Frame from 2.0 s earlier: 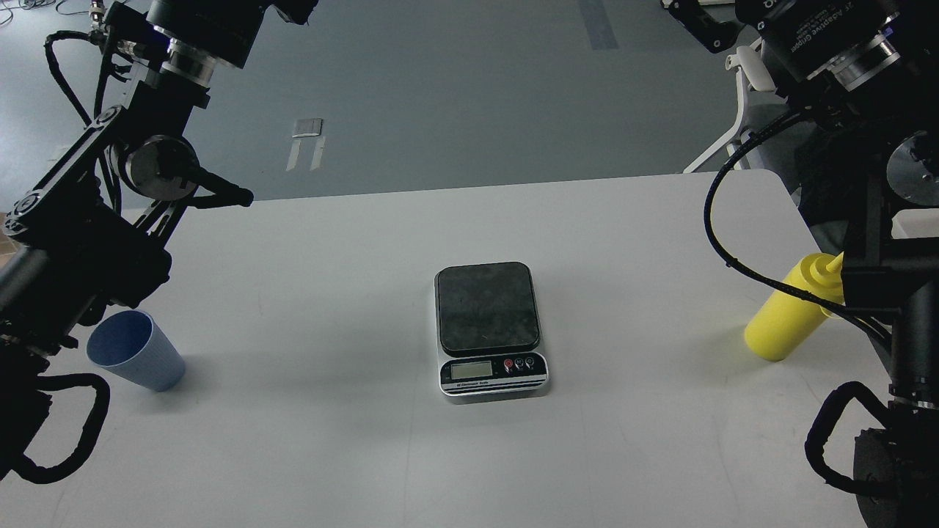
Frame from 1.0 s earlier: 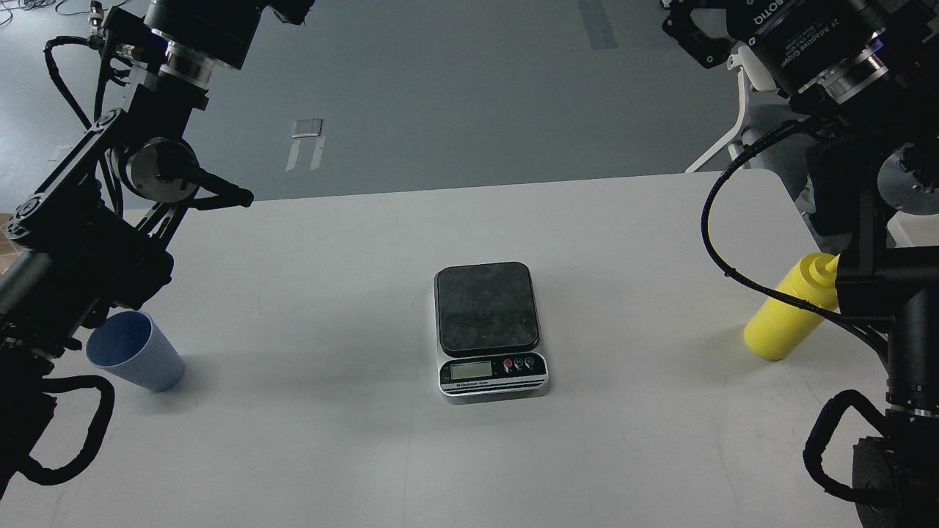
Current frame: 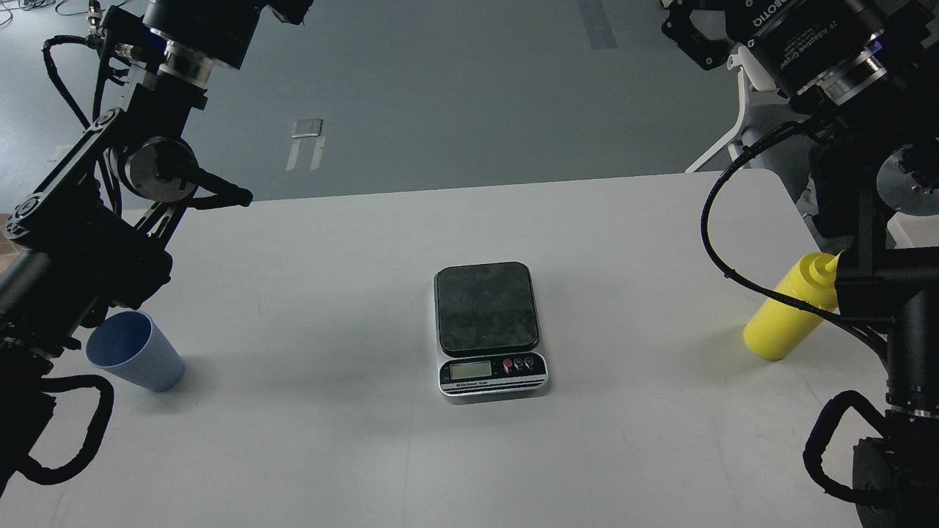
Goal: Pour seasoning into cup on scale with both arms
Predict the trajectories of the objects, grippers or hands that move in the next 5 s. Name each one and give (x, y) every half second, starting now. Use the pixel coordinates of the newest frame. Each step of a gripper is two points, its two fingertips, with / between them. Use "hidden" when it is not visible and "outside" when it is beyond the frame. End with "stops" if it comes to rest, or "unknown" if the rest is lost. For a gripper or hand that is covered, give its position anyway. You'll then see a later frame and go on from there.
robot's left gripper: outside outside outside outside outside (58, 75)/(4, 84) (47, 229)/outside (108, 300)/(51, 292) (116, 323)/(60, 317) (130, 325)/(85, 320) (137, 323)/(110, 319)
robot's right gripper: outside outside outside outside outside outside outside outside outside/(670, 6) outside/(670, 9) outside/(673, 19)

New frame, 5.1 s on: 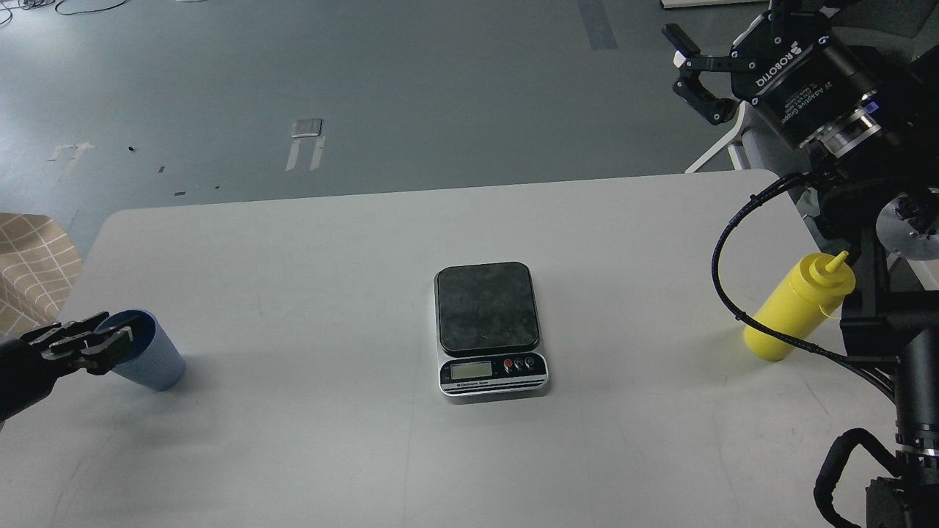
blue ribbed cup: (141, 351) (153, 349) (173, 333) (245, 258) (367, 235) (444, 262) (486, 270) (500, 274) (496, 284) (493, 281) (490, 278)
robot's left gripper: (136, 321)/(115, 319) (133, 329)/(126, 328) (130, 331)/(130, 331) (210, 230)/(210, 230) (360, 206)/(360, 206) (438, 228)/(438, 228) (484, 239)/(484, 239) (495, 245)/(495, 245) (490, 256)/(489, 254) (494, 263)/(477, 242) (493, 261)/(466, 229)
robot's right gripper: outside/(673, 21) outside/(670, 25) outside/(671, 35) outside/(673, 53) outside/(684, 58) outside/(695, 55) outside/(706, 54) outside/(721, 58) outside/(721, 62) stops

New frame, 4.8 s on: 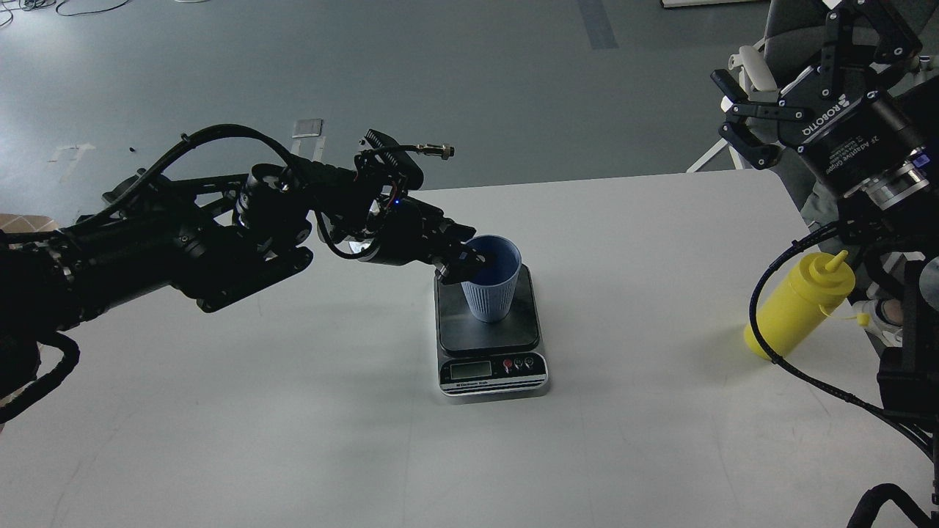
robot's left gripper: (492, 263)/(469, 235) (491, 147)/(447, 132) outside outside outside/(283, 5) outside/(313, 34) outside/(319, 39) outside/(321, 43) outside/(322, 45) outside/(335, 46) outside/(338, 58)
robot's right gripper: outside/(722, 68) outside/(721, 75) outside/(718, 74) outside outside outside outside (936, 203)/(832, 233) (892, 187)/(790, 227) (896, 232)/(802, 262) (888, 248)/(797, 278)

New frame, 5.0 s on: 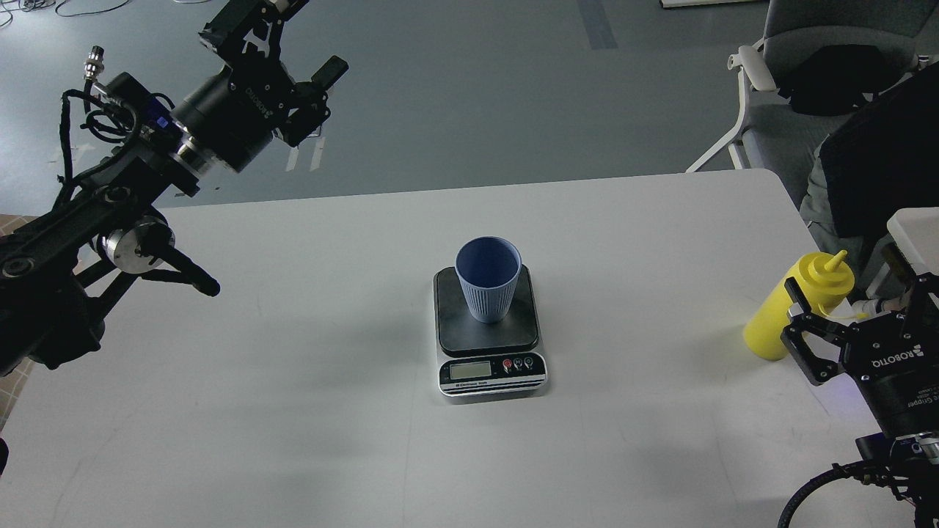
yellow squeeze bottle: (798, 307) (798, 307) (798, 307) (798, 307) (798, 307) (798, 305) (799, 298) (815, 296) (773, 222) (687, 96) (594, 77)
robot's left gripper: outside/(338, 58) outside/(345, 63) (313, 2)/(346, 68) outside/(348, 67) outside/(344, 65) outside/(346, 64) outside/(348, 67) (330, 15)/(357, 79) (318, 6)/(347, 71) outside/(334, 45) outside/(323, 32)
robot's right gripper: (888, 249)/(797, 278) (898, 274)/(808, 299) (895, 301)/(809, 322) (889, 324)/(808, 341) (870, 305)/(793, 322) (845, 290)/(773, 308) (822, 275)/(758, 292) (796, 277)/(795, 278) (817, 224)/(817, 224) (689, 50)/(689, 50) (562, 66)/(562, 66)

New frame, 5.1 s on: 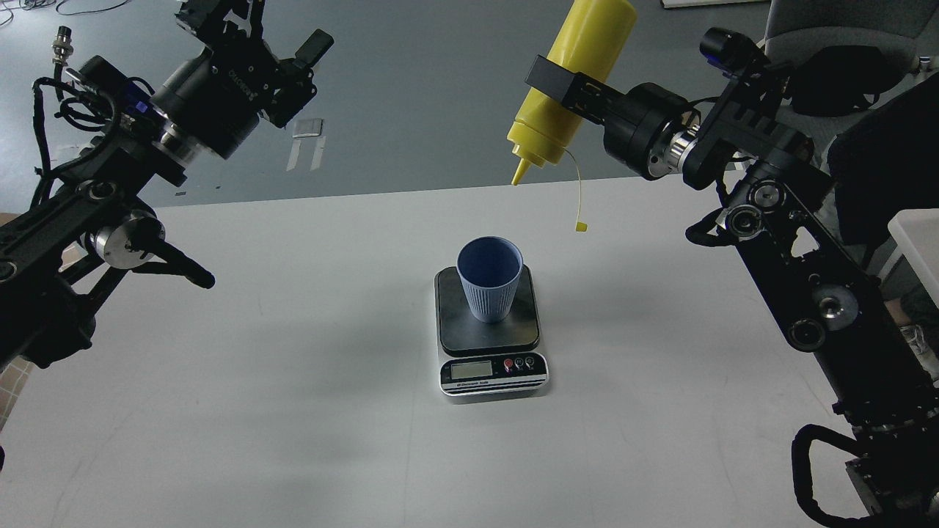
yellow squeeze bottle: (572, 79) (565, 122) (551, 168) (560, 106) (636, 37) (731, 22) (809, 139) (819, 210) (818, 242) (825, 271) (830, 283)
robot's left gripper: outside/(323, 31) outside/(318, 24) outside/(317, 19) outside/(319, 21) outside/(323, 24) outside/(324, 29) outside/(325, 50) outside/(312, 56) (290, 8)/(318, 73) stops
robot's right gripper: (544, 71)/(544, 71) (538, 116)/(538, 116) (525, 163)/(525, 163) (499, 141)/(499, 141) (604, 41)/(604, 41) outside (784, 115)/(781, 117) (813, 194)/(805, 196) (799, 238)/(790, 239) (817, 252)/(799, 254) (841, 279)/(781, 284)

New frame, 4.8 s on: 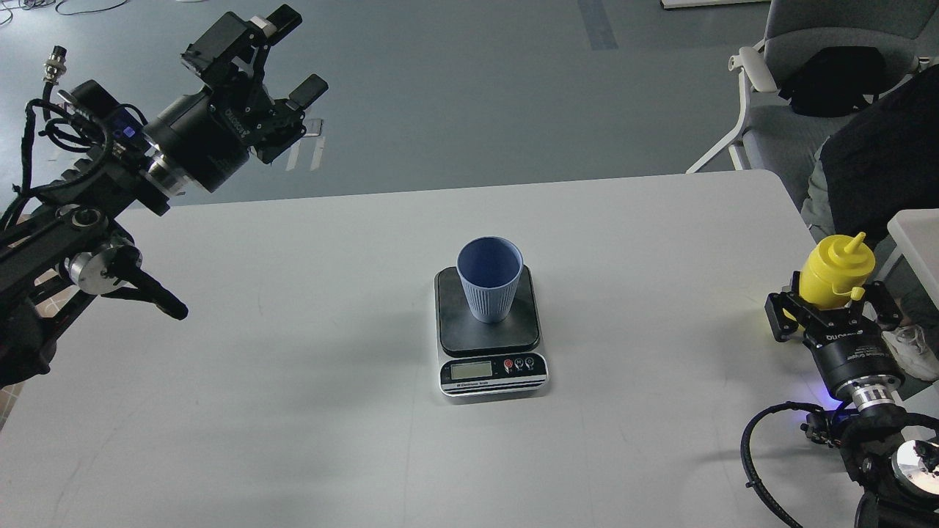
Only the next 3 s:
yellow squeeze bottle: (830, 282) (829, 286) (824, 297) (819, 307) stops
robot's left gripper: (291, 13)/(318, 77) (290, 15)/(317, 79) (320, 28)/(342, 89) (324, 26)/(346, 87) (324, 19)/(348, 81) (319, 10)/(344, 73) outside/(336, 54)
robot's right gripper: (828, 269)/(792, 272) (849, 272)/(781, 278) (849, 301)/(779, 311) (862, 335)/(789, 344) outside/(873, 336) outside outside

